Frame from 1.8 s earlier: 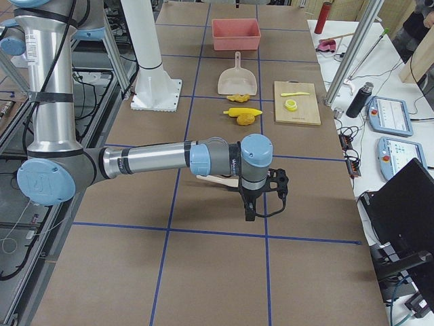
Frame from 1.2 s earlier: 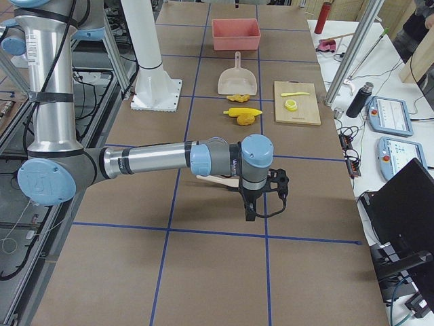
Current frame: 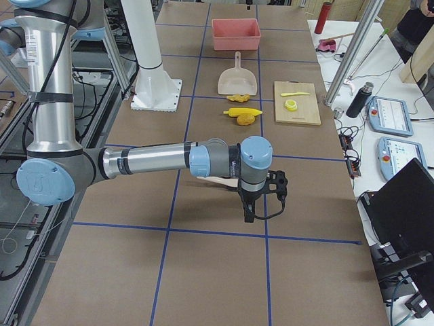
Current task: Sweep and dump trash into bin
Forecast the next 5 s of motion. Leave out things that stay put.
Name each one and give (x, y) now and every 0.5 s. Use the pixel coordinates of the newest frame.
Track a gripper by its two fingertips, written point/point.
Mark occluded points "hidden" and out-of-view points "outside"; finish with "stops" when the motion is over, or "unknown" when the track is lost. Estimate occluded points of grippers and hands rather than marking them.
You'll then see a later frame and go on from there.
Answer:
beige hand brush: (230, 183) (230, 183) (230, 183) (230, 183) (230, 183) (230, 183) (230, 183) (230, 183) (230, 183) (234, 180) (245, 167)
robot's left gripper: (249, 7)/(247, 12) (254, 9)/(250, 14) (253, 14)/(248, 19) (247, 34)/(238, 37) (240, 50)/(228, 52) (242, 50)/(230, 52) (245, 51)/(233, 54) (245, 53)/(232, 56) (245, 57)/(232, 59) (246, 58)/(233, 60) (244, 61)/(231, 62)
robot's right gripper: (247, 195)/(248, 218) (246, 195)/(247, 219) (246, 195)/(247, 219) (249, 190)/(250, 214) (248, 161)/(246, 182) (235, 158)/(235, 176) (222, 163)/(220, 181) (213, 169)/(211, 186) (209, 173)/(208, 190) (209, 180)/(208, 185) (221, 168)/(221, 173)

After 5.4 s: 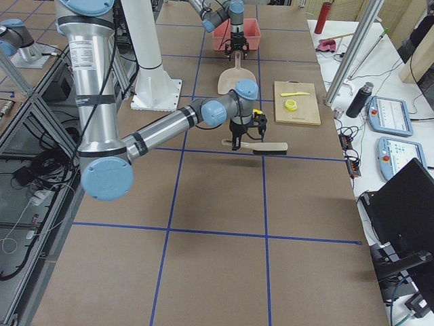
beige hand brush: (257, 147) (247, 137) (237, 126) (237, 117) (236, 108) (234, 101) (232, 96) (232, 93) (231, 89) (233, 82) (234, 74)
yellow toy corn cob: (243, 112) (243, 112) (243, 112) (240, 105) (238, 98) (235, 92) (232, 89) (228, 89) stops
orange-brown toy potato: hidden hidden (245, 118) (245, 110) (244, 102) (243, 96) (242, 90) (243, 86) (245, 81) stops
tan toy ginger root: hidden hidden (238, 98) (237, 94) (235, 91) (233, 87) (231, 84) (230, 82) (229, 81) (227, 81) (225, 81)
robot's right gripper: (234, 145)/(234, 150) (228, 130)/(229, 133) (218, 128)/(218, 131) (217, 122)/(218, 124) (219, 109)/(220, 111) (216, 102)/(217, 105) (213, 96)/(214, 99) (212, 90)/(212, 93) (212, 90)/(212, 93) (213, 85)/(213, 88) (214, 73)/(214, 77)

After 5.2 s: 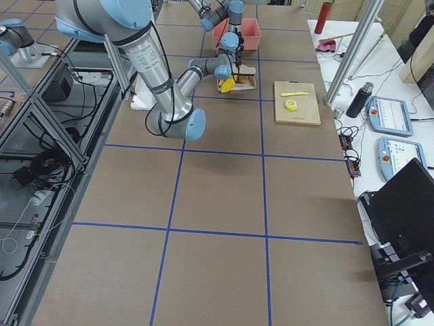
beige hand brush: (235, 71) (240, 69) (235, 78) (229, 88) (226, 91) (227, 84) (228, 78) (234, 70) (244, 61) (248, 77) (249, 102)
beige dustpan: (237, 75) (237, 75) (237, 74) (237, 74) (238, 74) (238, 74) (239, 73) (241, 72) (245, 69) (249, 58) (255, 43)
yellow toy corn cob: (227, 85) (231, 85) (232, 84) (233, 83) (234, 82) (234, 82) (234, 82) (236, 79) (239, 75) (245, 63) (252, 48)
orange-brown toy potato: (243, 79) (243, 79) (243, 78) (244, 77) (244, 76) (245, 75) (246, 74) (248, 73) (250, 71) (255, 59) (261, 43)
tan toy ginger root: (224, 81) (224, 81) (224, 81) (224, 81) (225, 81) (226, 81) (226, 81) (228, 79) (231, 75) (236, 63) (243, 49)
robot's left gripper: (234, 63)/(229, 63) (234, 63)/(229, 63) (235, 63)/(230, 63) (235, 63)/(230, 63) (235, 63)/(230, 63) (235, 63)/(230, 63) (237, 62)/(232, 62) (237, 61)/(233, 62) (238, 60)/(234, 61) (241, 54)/(236, 55) (247, 39)/(243, 40)
robot's right gripper: (216, 68)/(216, 72) (223, 69)/(223, 73) (219, 84)/(218, 88) (208, 95)/(208, 99) (202, 86)/(202, 89) (203, 78)/(203, 81) (206, 71)/(206, 75) (209, 62)/(208, 66) (214, 53)/(214, 58) (231, 59)/(231, 65) (230, 99)/(230, 105)

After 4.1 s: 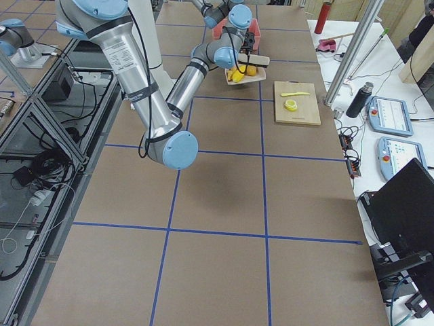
beige hand brush: (247, 59) (248, 84) (249, 109) (244, 139) (233, 171) (225, 185) (218, 193) (218, 193) (217, 192) (215, 190) (215, 190)
beige dustpan: (245, 69) (251, 54) (256, 39) (255, 24) (247, 10) (239, 10) (233, 12) (229, 12) (228, 11) stops
yellow toy corn cob: (239, 74) (246, 59) (254, 44) (253, 29) (246, 14) (238, 15) (231, 18) (229, 19) (234, 22) (244, 29) (245, 32)
orange-brown toy potato: (251, 71) (257, 55) (262, 38) (260, 23) (250, 8) (242, 9) (237, 12) (236, 14) (241, 22) (251, 35) hidden
tan toy ginger root: (231, 74) (238, 59) (245, 44) (245, 29) (238, 14) (230, 15) (223, 18) (220, 20) hidden hidden hidden
robot's left gripper: (239, 60)/(234, 60) (242, 51)/(238, 51) (247, 32)/(243, 34) (237, 11)/(234, 12) (227, 5)/(224, 7) (224, 4)/(221, 6) (219, 2)/(216, 4) outside outside outside outside
robot's right gripper: (219, 53)/(218, 58) (234, 66)/(233, 72) (225, 112)/(225, 119) (214, 154)/(214, 160) (205, 177)/(205, 182) (196, 187)/(196, 192) (195, 189)/(195, 194) (195, 190)/(195, 195) (196, 187)/(196, 197) (197, 184)/(197, 199) (215, 176)/(215, 196)

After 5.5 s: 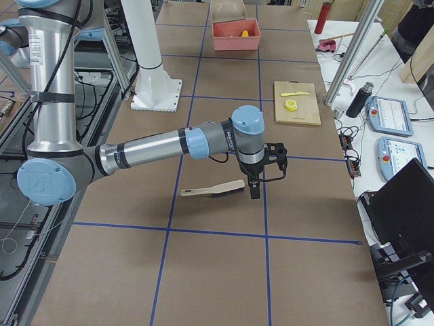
beige dustpan: (228, 7) (229, 24) (229, 42) (229, 61) (229, 72) (228, 78) stops
robot's left gripper: outside (229, 6)/(224, 6) (233, 35)/(228, 35) (235, 56)/(230, 56) (235, 64)/(230, 63) (233, 67)/(228, 66) (236, 66)/(225, 65) (248, 53)/(235, 53) (260, 29)/(248, 32) (250, 2)/(245, 8) outside/(243, 1)
robot's right gripper: (251, 175)/(254, 196) (246, 195)/(248, 219) (242, 201)/(242, 226) (242, 192)/(240, 216) (242, 193)/(239, 217) (241, 195)/(239, 219) (241, 195)/(239, 219) (241, 195)/(238, 220) (240, 201)/(237, 225) (239, 205)/(236, 229) (239, 204)/(238, 229)

